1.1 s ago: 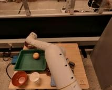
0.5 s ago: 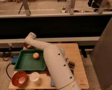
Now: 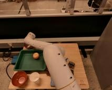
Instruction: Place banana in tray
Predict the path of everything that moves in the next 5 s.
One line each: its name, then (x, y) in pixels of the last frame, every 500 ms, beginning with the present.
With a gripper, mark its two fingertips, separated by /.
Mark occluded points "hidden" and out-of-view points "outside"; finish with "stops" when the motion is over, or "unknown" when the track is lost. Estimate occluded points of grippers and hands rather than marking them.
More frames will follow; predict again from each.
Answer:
pale yellow banana: hidden hidden hidden (19, 37) (18, 38) (18, 40) (18, 42) (19, 44) (20, 47) (21, 48) (22, 49)
robot's right gripper: (31, 42)/(30, 42) (28, 39)/(28, 39) (25, 33)/(25, 33) (21, 30)/(20, 30) (19, 33)/(19, 33) (19, 34)/(19, 34) (19, 36)/(18, 36) (19, 38)/(18, 38) (20, 41)/(19, 41) (21, 42)/(20, 42) (22, 44)/(21, 44)

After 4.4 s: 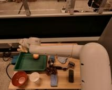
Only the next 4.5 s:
pale yellow banana: (21, 48) (22, 49) (22, 50) (23, 51) (23, 52) (23, 53) (24, 53) stops
robot's right gripper: (21, 42)/(20, 42) (21, 44)/(21, 44) (23, 45)/(22, 45) (23, 46)/(23, 46) (24, 47)/(23, 46) (24, 48)/(23, 47) (24, 48)/(24, 48) (26, 49)/(23, 48) (26, 49)/(23, 48) (28, 49)/(22, 47)

